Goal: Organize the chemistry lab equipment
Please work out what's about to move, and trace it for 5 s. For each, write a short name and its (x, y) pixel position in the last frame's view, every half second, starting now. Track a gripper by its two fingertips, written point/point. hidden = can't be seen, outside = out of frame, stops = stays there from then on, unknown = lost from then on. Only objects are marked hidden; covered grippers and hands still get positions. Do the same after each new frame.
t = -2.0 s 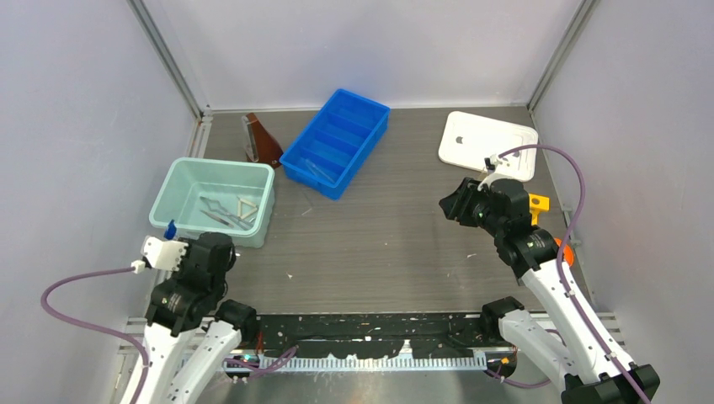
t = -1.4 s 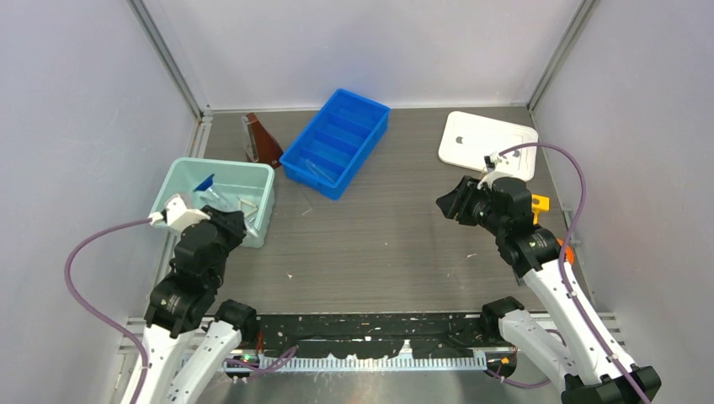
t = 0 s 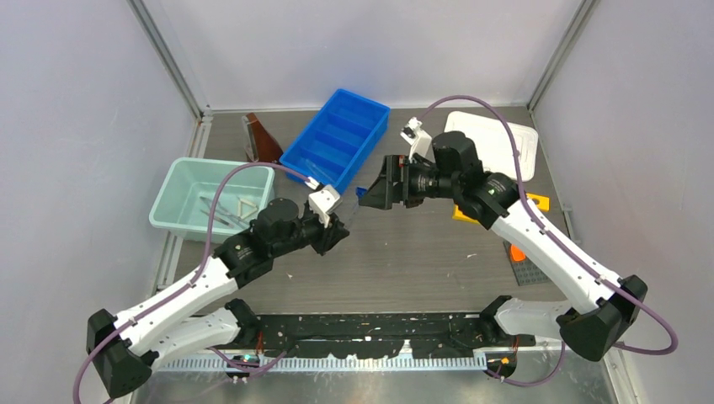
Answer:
clear graduated cylinder with blue base: (351, 212) (351, 212) (353, 213) (367, 210) (432, 198) (487, 194) (492, 191) stops
robot's left gripper: (344, 225)/(348, 230) (346, 223)/(350, 228) (345, 226)/(349, 231) (336, 215)/(356, 242) (322, 211)/(345, 240) (320, 219)/(341, 248) stops
robot's right gripper: (360, 202)/(382, 199) (355, 207)/(377, 205) (353, 202)/(366, 201) (360, 200)/(375, 199) (412, 191)/(433, 190) (484, 179)/(510, 182) (494, 171)/(519, 177) (492, 170)/(515, 178) (488, 175)/(510, 183) (487, 177)/(509, 185) (489, 175)/(519, 187)

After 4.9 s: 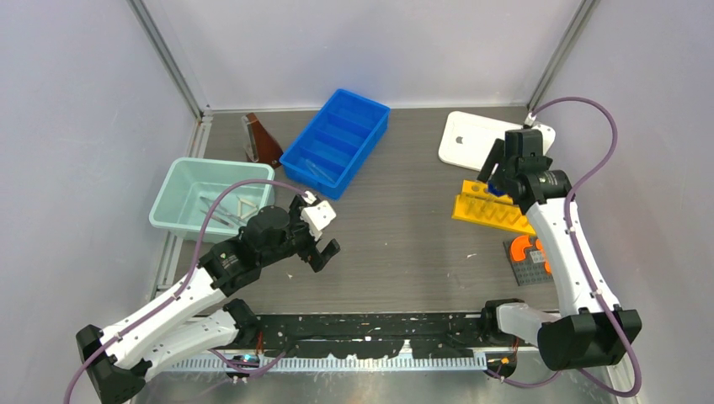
robot's left gripper: (319, 218)/(340, 249) (303, 213)/(328, 241) (293, 200)/(316, 206) (298, 198)/(314, 200) (302, 205)/(315, 205) (309, 213)/(319, 213) (314, 230)/(322, 229) (303, 217)/(312, 216) (305, 209)/(314, 209) (314, 217)/(320, 217) (317, 228)/(322, 228)
robot's right gripper: (489, 175)/(518, 187) (480, 166)/(506, 177) (449, 171)/(472, 178) (449, 177)/(472, 182) (450, 180)/(472, 186) (450, 185)/(473, 190) (452, 190)/(476, 195) (455, 196)/(479, 200) (454, 200)/(478, 205) stops

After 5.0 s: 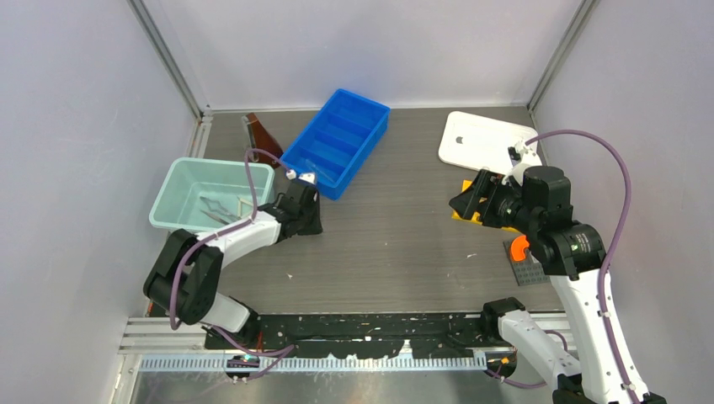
thin clear glass tube: hidden hidden hidden hidden hidden (320, 206) (339, 145) (342, 118) (344, 112) (345, 119) (346, 121)
robot's left gripper: (315, 227)/(320, 227) (315, 208)/(324, 206) (313, 217)/(321, 215) (315, 215)/(321, 214) (315, 222)/(317, 222) (324, 197)/(326, 197) (343, 143)/(345, 143) (343, 117)/(344, 116) (347, 120)/(348, 119) (344, 124)/(348, 122) (334, 114)/(342, 110)
robot's right gripper: (452, 201)/(475, 206) (452, 202)/(474, 206) (451, 203)/(473, 207) (451, 204)/(473, 208) (451, 204)/(473, 208) (450, 203)/(471, 208) (446, 200)/(467, 207) (442, 200)/(464, 209) (445, 197)/(468, 207) (445, 199)/(469, 208) (444, 211)/(474, 225)

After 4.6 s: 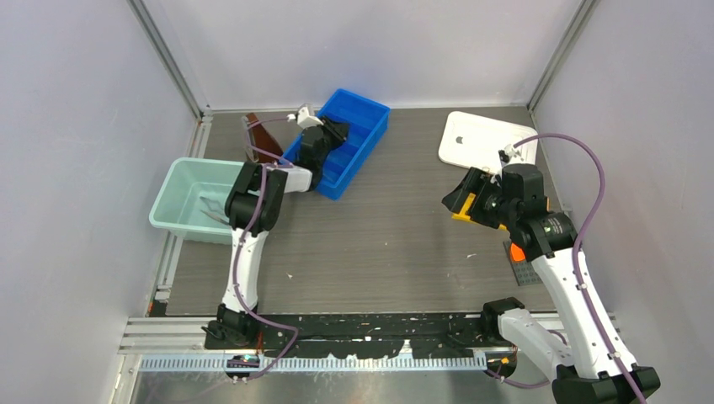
thin clear glass tube: (456, 277) (456, 277) (456, 277) (456, 277) (456, 277) (456, 277) (455, 276) (435, 270) (400, 255) (378, 226) (371, 227)
robot's left gripper: (343, 125)/(347, 122) (328, 117)/(343, 112) (305, 174)/(333, 176) (278, 209)/(309, 215) (273, 208)/(305, 213) (267, 206)/(300, 210) (262, 204)/(296, 209) (261, 204)/(295, 208) (272, 208)/(304, 212) (322, 214)/(338, 213) (357, 214)/(367, 214)
robot's right gripper: (445, 200)/(469, 210) (447, 216)/(477, 231) (467, 247)/(487, 269) (472, 275)/(482, 290) (470, 275)/(478, 290) (469, 275)/(475, 287) (463, 276)/(469, 287) (453, 276)/(455, 278) (411, 258)/(413, 260) (380, 238)/(382, 238) (368, 240)/(369, 240)

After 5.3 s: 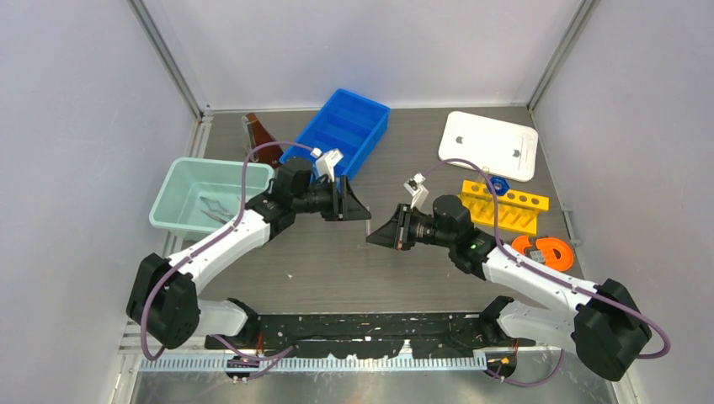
thin clear glass tube: (368, 229) (368, 229) (362, 203) (355, 147) (356, 130) (355, 137) stops
robot's left gripper: (362, 216)/(371, 215) (370, 215)/(372, 215) (359, 187)/(361, 186) (346, 130)/(348, 129) (344, 113)/(345, 112) (343, 121)/(344, 120) (340, 121)/(346, 118) (328, 105)/(354, 95) (311, 162)/(341, 162) (299, 203)/(326, 213) (295, 196)/(323, 210)
robot's right gripper: (368, 239)/(369, 239) (367, 237)/(369, 238) (375, 236)/(391, 235) (389, 242)/(406, 240) (396, 247)/(417, 244) (401, 243)/(424, 241) (407, 236)/(432, 238) (427, 223)/(455, 229) (438, 225)/(469, 232) (412, 192)/(445, 193) (424, 163)/(442, 162)

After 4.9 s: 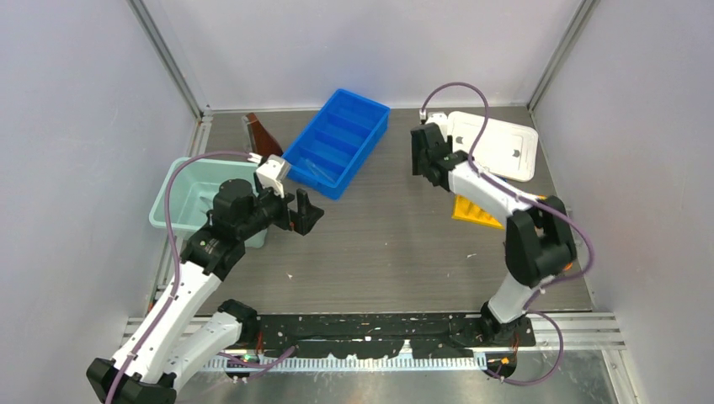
white rectangular lid: (488, 145) (488, 145) (487, 145) (486, 145) (485, 145) (483, 145) (485, 148) (486, 152) (474, 133) (465, 111) (425, 103)
robot's left gripper: (295, 196)/(323, 210) (293, 195)/(321, 209) (290, 194)/(319, 207) (288, 193)/(318, 206) (288, 193)/(318, 206) (288, 193)/(318, 206) (285, 198)/(316, 209) (283, 197)/(314, 208) (275, 194)/(304, 202) (278, 194)/(304, 197) (297, 180)/(318, 180)
robot's right gripper: (423, 165)/(442, 164) (429, 152)/(441, 151) (437, 149)/(449, 149) (434, 148)/(444, 147) (430, 146)/(444, 146) (429, 143)/(441, 143) (429, 152)/(438, 152) (432, 154)/(432, 154) (427, 134)/(427, 134) (415, 120)/(415, 120) (380, 147)/(380, 147)

